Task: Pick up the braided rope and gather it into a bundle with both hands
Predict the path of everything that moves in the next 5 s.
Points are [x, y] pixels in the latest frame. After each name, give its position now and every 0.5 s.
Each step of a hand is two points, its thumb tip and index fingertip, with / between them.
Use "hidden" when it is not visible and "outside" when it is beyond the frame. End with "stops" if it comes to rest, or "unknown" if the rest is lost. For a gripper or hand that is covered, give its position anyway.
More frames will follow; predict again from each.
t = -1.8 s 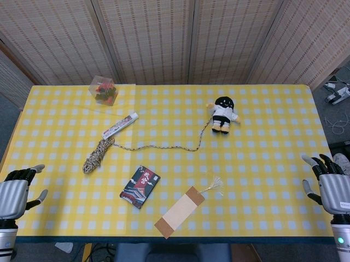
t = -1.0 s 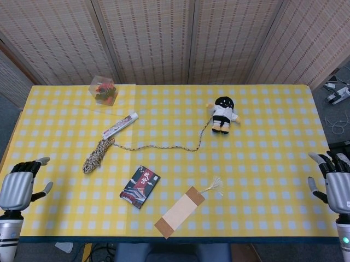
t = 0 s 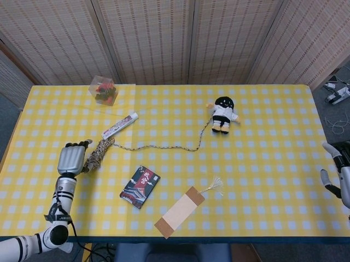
braided rope: [112, 150] [112, 150] [112, 150] [112, 150] [112, 149] [111, 148] [111, 144] [115, 139] [120, 140] [121, 143] [120, 146]
left robot hand: [93, 165]/[91, 141] [104, 161]/[94, 144] [104, 161]/[93, 147] [105, 161]/[93, 148] [104, 159]/[91, 147] [101, 157]/[91, 146] [101, 150]/[93, 139] [106, 144]/[98, 132] [111, 146]/[104, 132] [111, 151]/[104, 135] [109, 154]/[103, 138]
right robot hand: [323, 170]/[324, 144] [327, 172]/[329, 146] [328, 173]/[330, 146] [330, 173]/[332, 147] [331, 174]/[333, 148] [333, 174]/[335, 148] [326, 172]/[327, 146] [300, 164]/[297, 145] [252, 154]/[246, 141] [219, 149]/[212, 139] [204, 147]/[197, 139]

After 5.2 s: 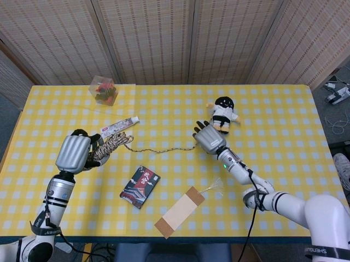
braided rope: [120, 147] [119, 149] [119, 149] [118, 150] [118, 150] [117, 148] [112, 139] [119, 131] [135, 135] [160, 140] [164, 135]
left robot hand: [108, 156]/[102, 140] [108, 158]/[102, 142] [108, 158]/[102, 143] [108, 159]/[102, 143] [107, 158]/[101, 144] [106, 157]/[100, 142] [103, 143]/[96, 130] [114, 134]/[107, 121] [137, 140]/[132, 122] [163, 146]/[153, 128] [162, 148]/[156, 128]
right robot hand: [201, 147]/[195, 139] [196, 147]/[190, 139] [195, 147]/[188, 139] [194, 148]/[189, 141] [193, 148]/[189, 143] [192, 147]/[189, 144] [189, 147]/[187, 142] [175, 145]/[171, 140] [153, 138]/[148, 132] [148, 117]/[145, 112] [169, 109]/[167, 104]

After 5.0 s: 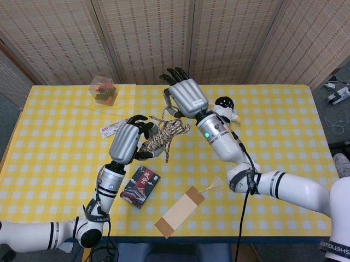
braided rope: [164, 135] [145, 124] [135, 117] [126, 115] [128, 125] [139, 139] [158, 147] [159, 145] [150, 135] [138, 126] [130, 122]
left robot hand: [162, 148]/[156, 128] [146, 134]/[137, 116] [133, 124]/[124, 107] [127, 117]/[115, 105] [131, 128]/[122, 114] [143, 143]/[138, 124] [157, 155]/[151, 138] [159, 156]/[153, 136] [152, 145]/[143, 126] [141, 133]/[131, 117] [135, 128]/[124, 113]
right robot hand: [169, 109]/[167, 104] [184, 121]/[182, 117] [186, 138]/[184, 134] [180, 151]/[177, 146] [163, 147]/[159, 142] [149, 136]/[146, 131] [151, 124]/[149, 119] [158, 123]/[157, 118] [163, 127]/[161, 122] [164, 133]/[164, 128] [171, 136]/[162, 114]

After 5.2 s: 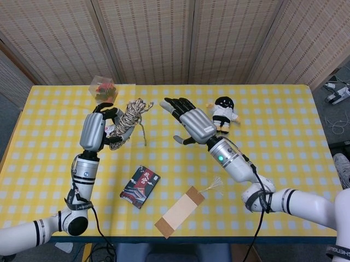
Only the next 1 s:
braided rope: [128, 122] [123, 121] [118, 120]
left robot hand: [133, 128]/[122, 113] [128, 127]/[117, 112] [123, 125]/[112, 112]
right robot hand: [175, 137]/[161, 103] [220, 150]/[211, 118] [264, 164]/[261, 133]

